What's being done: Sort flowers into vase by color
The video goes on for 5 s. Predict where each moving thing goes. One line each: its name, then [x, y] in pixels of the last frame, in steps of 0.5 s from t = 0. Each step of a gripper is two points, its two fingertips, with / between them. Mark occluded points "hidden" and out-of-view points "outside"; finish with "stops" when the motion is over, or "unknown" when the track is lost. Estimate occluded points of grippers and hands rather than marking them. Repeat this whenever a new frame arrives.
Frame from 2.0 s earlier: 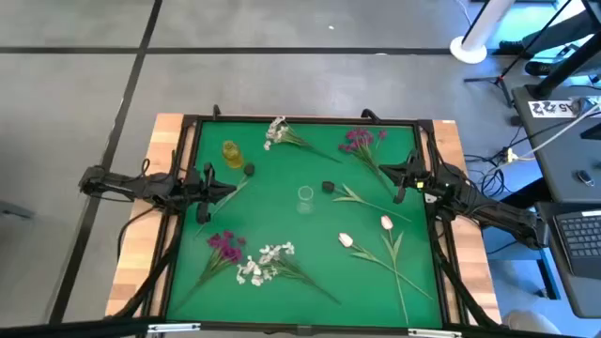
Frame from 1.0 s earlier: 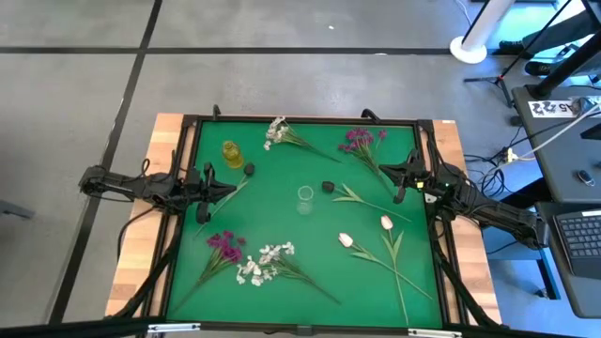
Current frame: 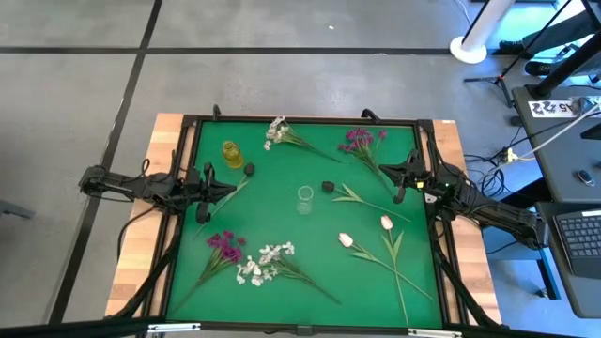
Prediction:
robot's right gripper: [379, 167]/[379, 167] [379, 167]/[379, 167] [379, 167]/[379, 167] [379, 167]/[379, 167] [379, 167]/[379, 167] [379, 167]/[379, 167] [379, 167]/[379, 167] [379, 167]/[379, 167] [379, 167]/[379, 167] [379, 166]/[379, 166] [388, 157]/[388, 157]

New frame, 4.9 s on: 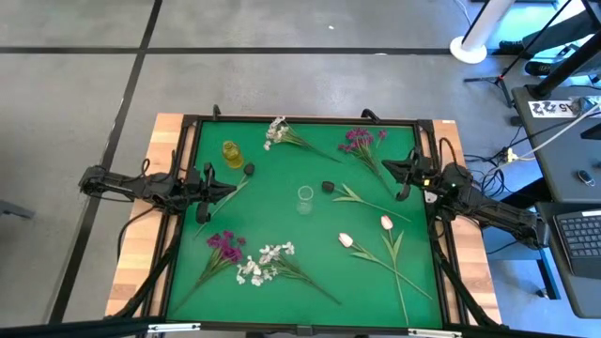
black tulip: [356, 198] [356, 198] [356, 198] [356, 198] [356, 198] [356, 198] [357, 196] [344, 163] [346, 155] [328, 161] [307, 166]
robot's right gripper: [383, 161]/[383, 161] [401, 153]/[401, 152] [367, 163]/[367, 163] [360, 183]/[362, 177] [356, 202]/[359, 191] [355, 202]/[358, 192] [356, 196]/[356, 196] [343, 164]/[343, 164] [340, 158]/[340, 158] [319, 164]/[319, 164] [304, 172]/[304, 170]

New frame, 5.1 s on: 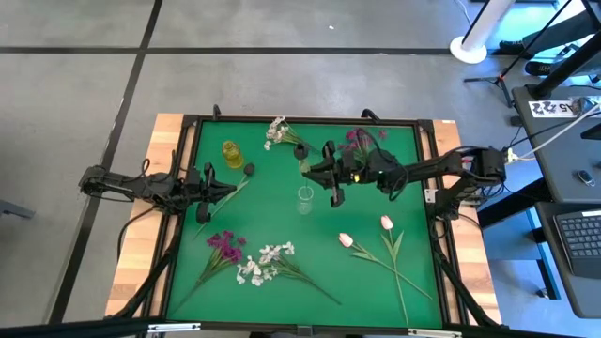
black tulip: [303, 167] [304, 184] [313, 187] [317, 189] stops
purple flower bunch: [365, 154] [365, 154] [365, 154] [365, 154] [365, 154] [365, 154] [364, 144] [363, 127] [361, 110] [355, 114] [330, 134]
robot's right gripper: [303, 172]/[302, 169] [301, 183]/[299, 168] [315, 185]/[315, 169] [350, 171]/[358, 157] [371, 161]/[382, 152] [373, 167]/[384, 159] [366, 172]/[374, 165] [362, 165]/[363, 164] [356, 128]/[356, 127] [341, 134]/[341, 133] [317, 154]/[317, 154]

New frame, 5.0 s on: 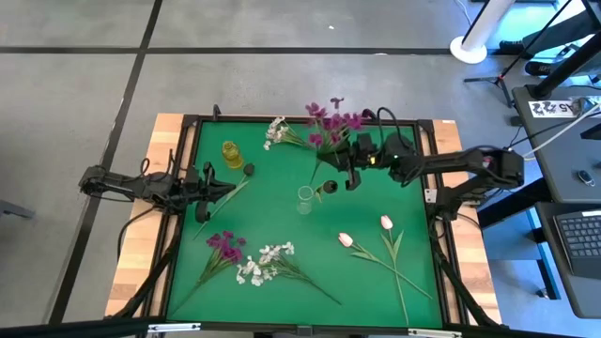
purple flower bunch: [330, 134] [316, 155] [313, 163] [310, 171] stops
robot's left gripper: [235, 188]/[235, 188] [235, 188]/[235, 188] [235, 187]/[235, 187] [235, 187]/[235, 187] [234, 187]/[234, 187] [234, 187]/[234, 187] [234, 187]/[234, 187] [229, 175]/[229, 176] [234, 175]/[235, 181] [210, 193]/[215, 198] [219, 191]/[224, 196]
robot's right gripper: [317, 154]/[317, 154] [309, 170]/[309, 169] [305, 173]/[305, 170] [306, 185]/[304, 172] [313, 189]/[312, 170] [318, 187]/[317, 167] [334, 183]/[335, 162] [352, 174]/[356, 154] [357, 169]/[363, 149] stops

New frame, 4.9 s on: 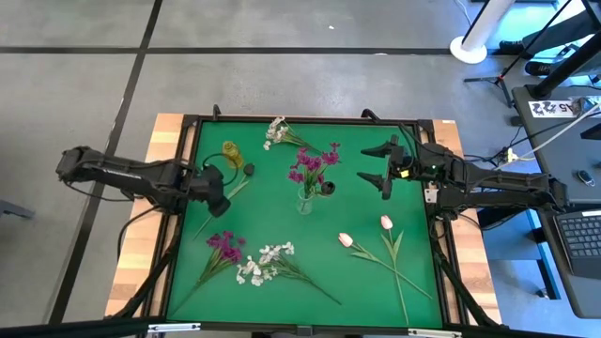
black tulip: [231, 194] [231, 194] [231, 194] [234, 199] [234, 199] [234, 199] [232, 200] [231, 200] [236, 181] [247, 160] [272, 157]
robot's left gripper: [217, 192]/[223, 197] [228, 187]/[233, 191] [228, 191]/[233, 195] [233, 195]/[238, 199] [235, 192]/[240, 196] [235, 194]/[240, 199] [228, 197]/[233, 201] [233, 200]/[234, 200] [240, 185]/[240, 185] [247, 161]/[247, 161] [270, 155]/[270, 155]
robot's right gripper: [357, 172]/[361, 152] [357, 173]/[361, 152] [353, 176]/[357, 156] [351, 177]/[356, 157] [351, 177]/[356, 157] [351, 177]/[356, 157] [351, 177]/[356, 157] [351, 177]/[355, 156] [351, 176]/[355, 156] [351, 175]/[355, 154] [370, 173]/[364, 147]

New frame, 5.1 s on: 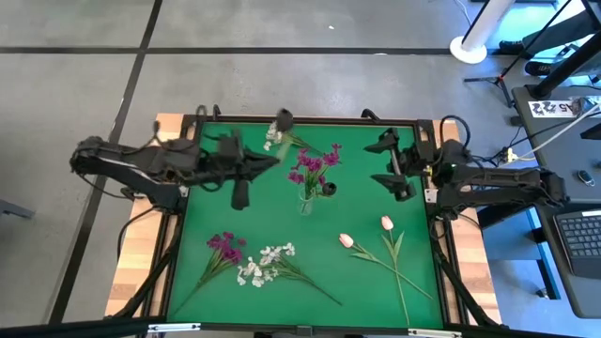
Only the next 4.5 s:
black tulip: [278, 159] [303, 175] [305, 179] [312, 177] [313, 177] [322, 175] [318, 178] [309, 188] [307, 186] [304, 187]
robot's left gripper: [280, 162]/[280, 162] [301, 177]/[301, 177] [304, 183]/[304, 183] [306, 182]/[306, 182] [301, 180]/[301, 184] [274, 169]/[276, 181] [262, 163]/[265, 174] stops
robot's right gripper: [372, 175]/[365, 148] [329, 189]/[321, 162] [307, 182]/[303, 160] [305, 175]/[304, 169] [307, 176]/[307, 175] [320, 172]/[320, 171] [324, 177]/[324, 177] [304, 187]/[304, 186] [303, 181]/[303, 181] [300, 188]/[300, 188]

